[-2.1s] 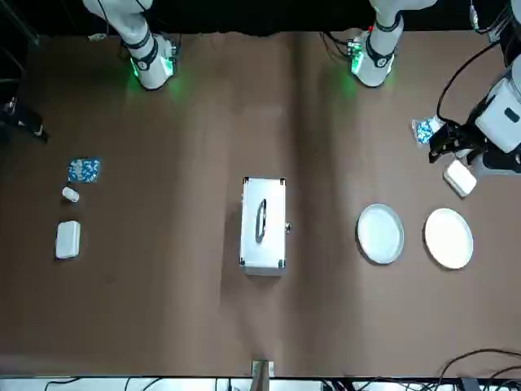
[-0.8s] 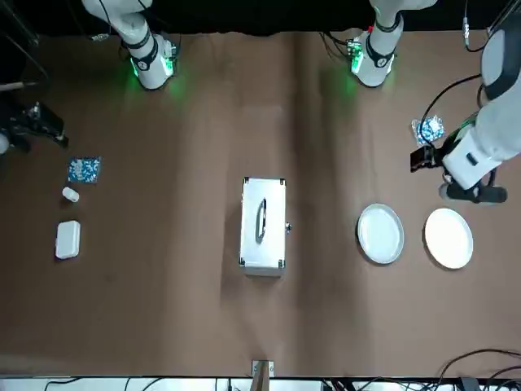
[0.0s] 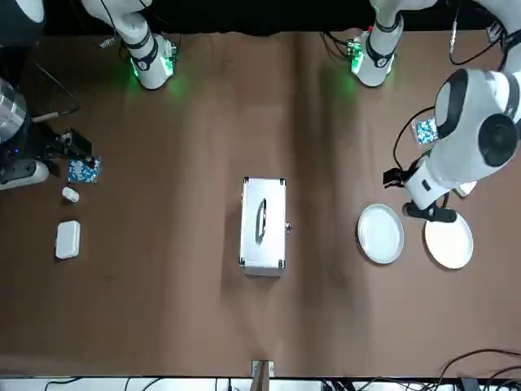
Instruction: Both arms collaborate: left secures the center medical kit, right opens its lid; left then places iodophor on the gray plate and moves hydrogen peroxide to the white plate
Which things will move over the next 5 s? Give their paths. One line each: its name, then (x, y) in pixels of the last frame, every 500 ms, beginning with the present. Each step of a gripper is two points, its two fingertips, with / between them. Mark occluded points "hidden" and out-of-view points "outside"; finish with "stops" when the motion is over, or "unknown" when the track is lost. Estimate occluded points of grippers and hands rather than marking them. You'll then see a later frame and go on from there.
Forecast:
left gripper: (93, 166)/(85, 160) (132, 168)/(124, 160) (167, 168)/(158, 161) (198, 180)/(189, 173) (228, 196)/(219, 189) (252, 209)/(243, 203) (263, 211)/(251, 208) (268, 214)/(256, 210) stops
right gripper: (385, 187)/(386, 174) (367, 194)/(368, 184) (343, 219)/(341, 209) (326, 232)/(324, 217) (312, 240)/(312, 218) (297, 239)/(297, 218) (289, 235)/(288, 220) (287, 232)/(287, 224) stops

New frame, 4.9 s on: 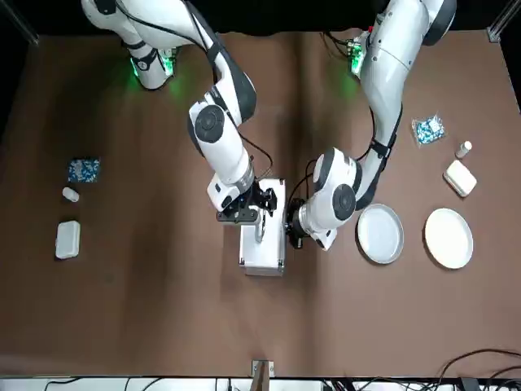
silver medical kit lid with handle: (264, 223) (264, 223) (264, 223) (264, 223) (262, 222) (260, 221) (256, 219) (248, 216) (237, 215) (232, 213) (228, 213)
left gripper: (272, 215)/(259, 213) (270, 217)/(259, 215) (265, 218)/(260, 218) (263, 218)/(259, 217) (262, 218)/(258, 217) (259, 217)/(255, 216) (252, 216)/(248, 215) (240, 213)/(237, 211) (228, 212)/(226, 209) (221, 212)/(219, 209) (214, 213)/(213, 209)

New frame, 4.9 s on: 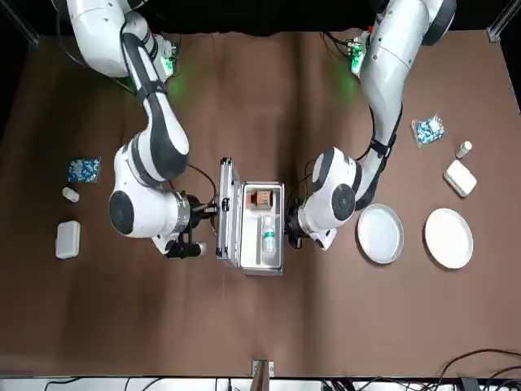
left gripper: (215, 213)/(214, 209) (211, 214)/(210, 209) (208, 210)/(206, 204) (192, 204)/(190, 199) (157, 202)/(153, 197) (115, 188)/(111, 182) (74, 174)/(68, 167) (61, 160)/(56, 154) (53, 146)/(48, 140) stops
right gripper: (287, 230)/(287, 225) (286, 230)/(286, 225) (287, 231)/(287, 224) (288, 233)/(288, 217) (288, 229)/(289, 209) (278, 219)/(279, 200) (268, 209)/(269, 191) (265, 208)/(265, 191) stops

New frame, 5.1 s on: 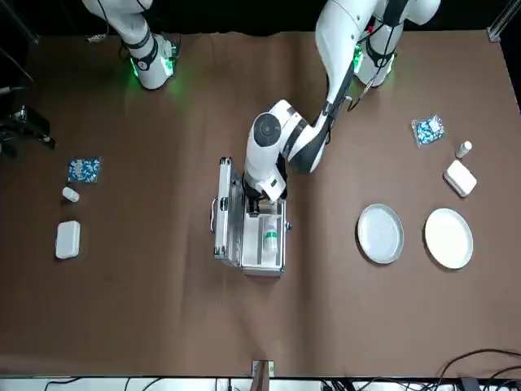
brown iodophor bottle with orange cap: (260, 198) (260, 198) (260, 198) (260, 198) (260, 198) (260, 198) (260, 198) (261, 198) (261, 200) (266, 205) (288, 219)
right gripper: (260, 209)/(261, 191) (260, 207)/(261, 189) (261, 207)/(262, 189) (261, 207)/(262, 189) (261, 207)/(262, 190) (260, 207)/(261, 190) (260, 207)/(261, 190) (260, 206)/(261, 192) (260, 207)/(261, 193) (265, 212)/(266, 198) (287, 226)/(289, 212)

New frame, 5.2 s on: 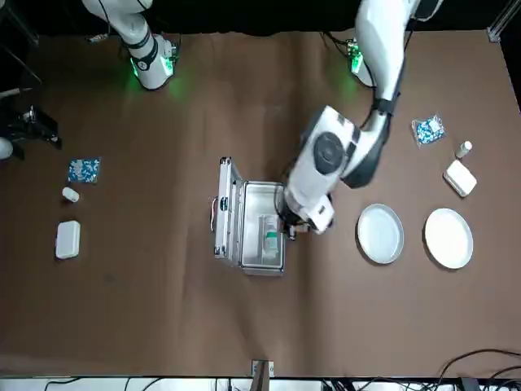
brown iodophor bottle with orange cap: (297, 225) (343, 245) (387, 245) (404, 234) (405, 230) (403, 229) (401, 229) (397, 229) (391, 228) (387, 228) (385, 228)
right gripper: (296, 232)/(298, 218) (341, 252)/(344, 237) (385, 253)/(388, 238) (403, 241)/(404, 226) (404, 237)/(406, 222) (402, 235)/(404, 221) (399, 234)/(402, 220) (396, 233)/(399, 219) (391, 232)/(394, 218) (388, 232)/(391, 216) (388, 235)/(390, 213)

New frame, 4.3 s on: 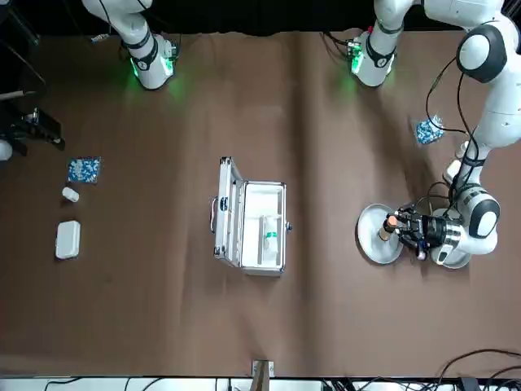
right gripper: (388, 231)/(391, 218) (388, 234)/(390, 214) (389, 237)/(390, 210) (389, 236)/(390, 211) (378, 234)/(376, 218) (350, 227)/(346, 214) (320, 219)/(315, 204) (298, 208)/(287, 194) (293, 215)/(278, 205) (287, 222)/(269, 216) (284, 227)/(263, 223)

